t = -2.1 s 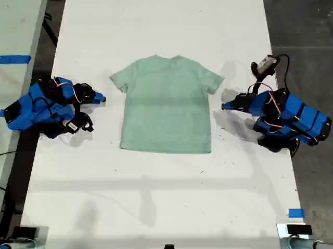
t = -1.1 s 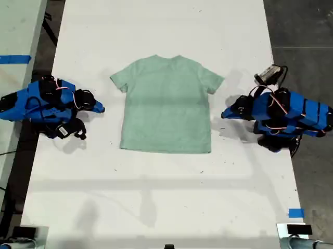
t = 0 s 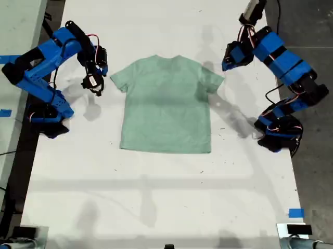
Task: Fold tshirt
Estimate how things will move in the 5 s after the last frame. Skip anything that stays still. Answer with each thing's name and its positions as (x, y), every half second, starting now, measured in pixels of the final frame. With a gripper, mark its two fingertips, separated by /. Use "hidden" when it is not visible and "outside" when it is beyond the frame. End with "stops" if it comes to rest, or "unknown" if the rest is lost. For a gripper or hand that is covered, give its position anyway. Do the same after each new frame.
mint green t-shirt: (166, 103) (166, 103) (166, 103) (171, 103) (174, 103) (170, 104) (169, 105) (169, 105) (169, 105) (169, 105) (162, 101)
left gripper: (105, 75)/(103, 76) (105, 76)/(103, 77) (105, 77)/(103, 78) (105, 77)/(103, 78) (105, 77)/(103, 78) (106, 77)/(103, 78) (106, 77)/(103, 79) (113, 75)/(105, 76) (132, 69)/(111, 70) (139, 75)/(120, 76) (131, 75)/(125, 77)
right gripper: (223, 70)/(225, 70) (212, 70)/(227, 72) (209, 77)/(225, 78) (214, 80)/(222, 80) (211, 76)/(213, 75) (184, 74)/(191, 75) (169, 83)/(185, 84) (185, 85)/(201, 87) (205, 97)/(220, 99) (208, 102)/(222, 104) (207, 103)/(221, 105)

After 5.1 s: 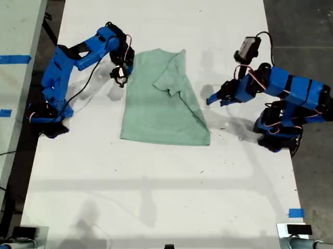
left gripper: (128, 75)/(125, 76) (143, 79)/(136, 80) (158, 83)/(146, 85) (164, 81)/(148, 81) (154, 78)/(136, 75) (137, 104)/(119, 101) (132, 114)/(114, 110) stops
right gripper: (207, 103)/(221, 105) (208, 104)/(222, 107) (208, 106)/(222, 108) (209, 107)/(222, 109) (209, 109)/(223, 111) (205, 114)/(220, 114) (197, 122)/(212, 119) (198, 124)/(205, 122) (193, 123)/(195, 123) (180, 123)/(182, 123) (155, 131)/(176, 131)

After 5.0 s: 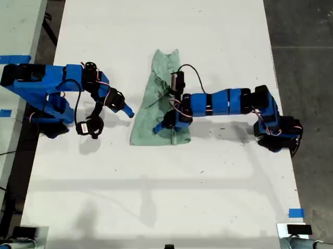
left gripper: (132, 116)/(114, 112) (134, 117)/(117, 113) (140, 121)/(124, 118) (143, 125)/(130, 123) (136, 123)/(130, 123) (138, 120)/(135, 121) (154, 121)/(148, 121) (164, 126)/(148, 123) (147, 122)/(129, 118) (138, 122)/(121, 117) (145, 127)/(127, 123)
right gripper: (155, 131)/(176, 131) (176, 123)/(199, 123) (187, 119)/(210, 120) (189, 120)/(212, 121) (192, 122)/(214, 123) (194, 124)/(216, 125) (194, 125)/(216, 126) (192, 126)/(215, 127) (190, 126)/(212, 127) (182, 128)/(204, 128) (168, 135)/(189, 132)

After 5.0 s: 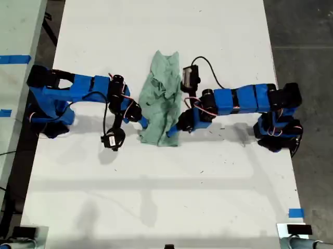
mint green t-shirt: (161, 100) (161, 100) (161, 100) (162, 101) (163, 108) (164, 113) (166, 103) (165, 95) stops
left gripper: (145, 127)/(127, 123) (150, 128)/(134, 125) (153, 128)/(140, 128) (149, 130)/(143, 130) (147, 134)/(144, 134) (148, 128)/(145, 128) (153, 100)/(146, 100) (163, 70)/(143, 71) (139, 69)/(123, 72) (110, 100)/(108, 102) (105, 105)/(102, 108)
right gripper: (168, 135)/(189, 132) (166, 137)/(186, 133) (165, 139)/(183, 135) (172, 139)/(180, 137) (176, 142)/(179, 142) (176, 137)/(178, 136) (176, 106)/(183, 108) (179, 71)/(198, 77) (210, 69)/(223, 78) (224, 105)/(226, 107) (221, 110)/(223, 113)

